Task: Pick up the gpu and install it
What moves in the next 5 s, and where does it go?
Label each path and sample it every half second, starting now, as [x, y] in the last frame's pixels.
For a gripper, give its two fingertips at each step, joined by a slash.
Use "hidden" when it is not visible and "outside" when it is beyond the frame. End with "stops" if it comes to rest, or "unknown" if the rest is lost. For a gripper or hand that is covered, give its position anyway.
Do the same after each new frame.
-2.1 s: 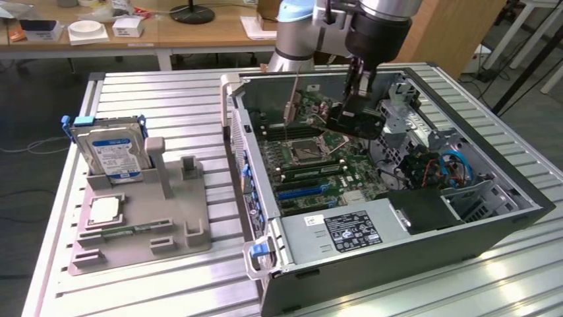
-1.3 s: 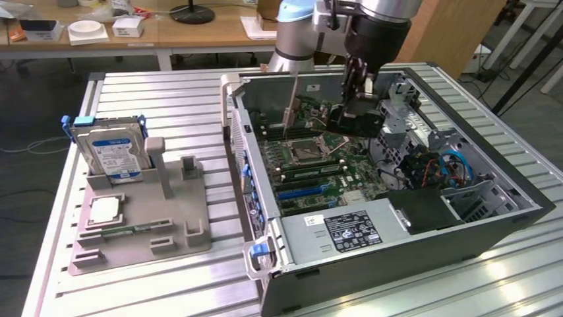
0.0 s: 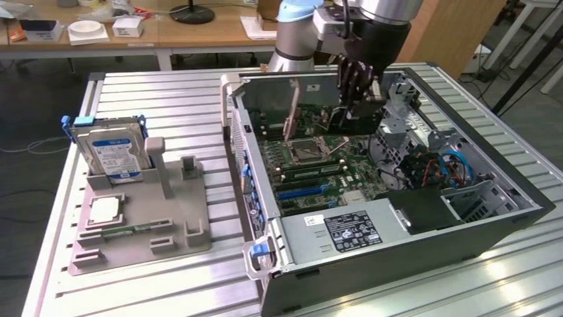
graphics card: [334, 119] [334, 120] [334, 120] [334, 121] [332, 124] [328, 130] [325, 136] [321, 142] [318, 148] [315, 154] [311, 159]
gripper: [341, 119]/[344, 126] [341, 120]/[345, 126] [341, 120]/[346, 126] [341, 119]/[345, 126] [340, 121]/[345, 128] [333, 128]/[337, 134] [332, 135]/[337, 142] [330, 142]/[334, 149] [324, 148]/[328, 155] [320, 153]/[324, 160] [317, 157]/[321, 164]

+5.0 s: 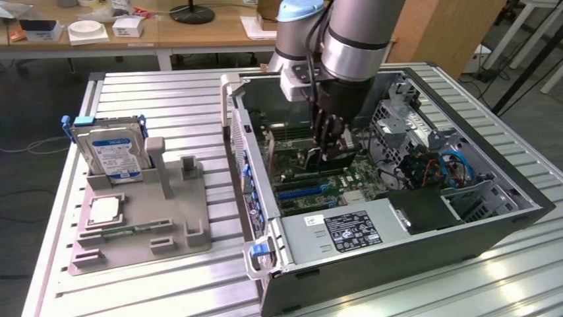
graphics card: [311, 159] [309, 164] [307, 169] [305, 172] [304, 174] [305, 174] stops
gripper: [317, 157]/[321, 164] [314, 161]/[318, 168] [312, 165]/[316, 172] [310, 169]/[314, 176] [309, 171]/[313, 178] [310, 171]/[313, 178] [311, 170]/[314, 177] stops

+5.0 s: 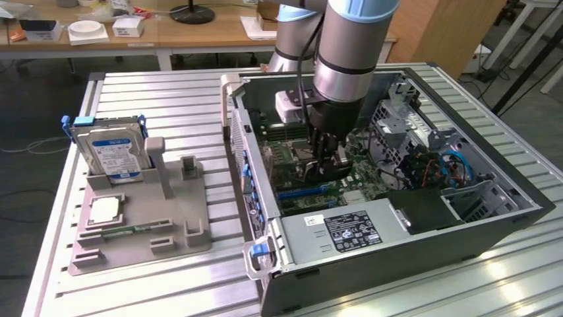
graphics card: [309, 173] [308, 174] [307, 175] [305, 177] [303, 179] stops
gripper: [315, 170]/[319, 177] [315, 170]/[318, 177] [312, 171]/[316, 178] [310, 173]/[314, 180] [309, 175]/[312, 182] [309, 176]/[312, 183] stops

